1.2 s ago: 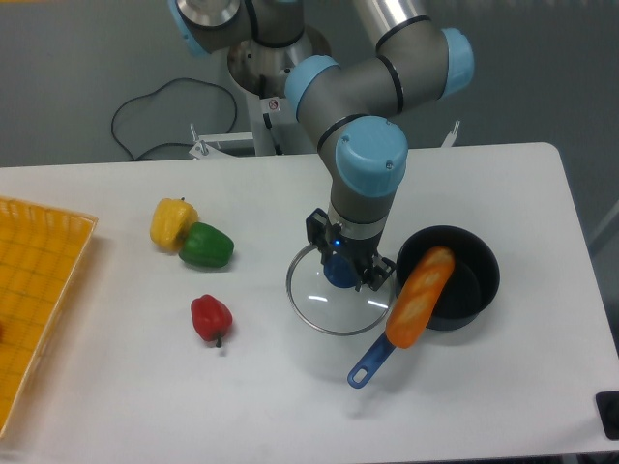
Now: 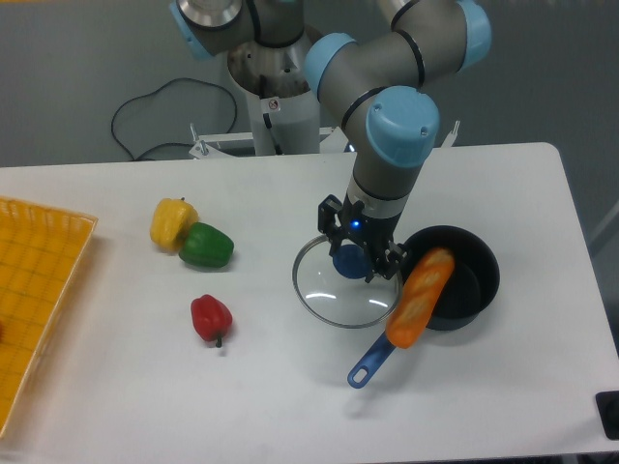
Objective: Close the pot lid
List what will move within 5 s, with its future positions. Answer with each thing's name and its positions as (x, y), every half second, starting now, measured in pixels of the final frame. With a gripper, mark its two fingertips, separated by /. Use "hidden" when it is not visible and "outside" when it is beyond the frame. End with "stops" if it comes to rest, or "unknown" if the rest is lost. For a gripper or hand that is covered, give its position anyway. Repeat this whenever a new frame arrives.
glass lid with blue knob: (347, 281) (360, 279) (386, 275) (403, 273) (414, 273) (424, 268) (428, 266) (434, 265) (436, 264) stops
gripper: (362, 273)/(343, 259) (373, 270)/(356, 257) (402, 266)/(385, 252) (423, 262)/(406, 248) (429, 267)/(414, 252) (441, 260)/(426, 245) (444, 260)/(429, 244) (451, 257)/(436, 241) (451, 257)/(437, 242) (449, 259)/(435, 244) (465, 268)/(431, 231)

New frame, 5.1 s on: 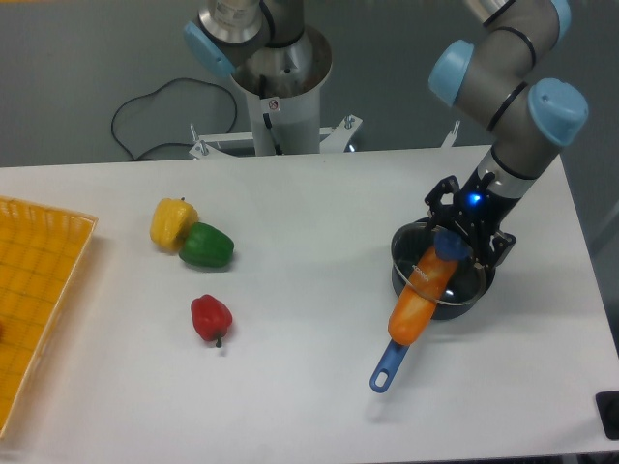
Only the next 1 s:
gripper: (466, 268)/(431, 230) (476, 266)/(439, 228) (506, 245)/(467, 207)

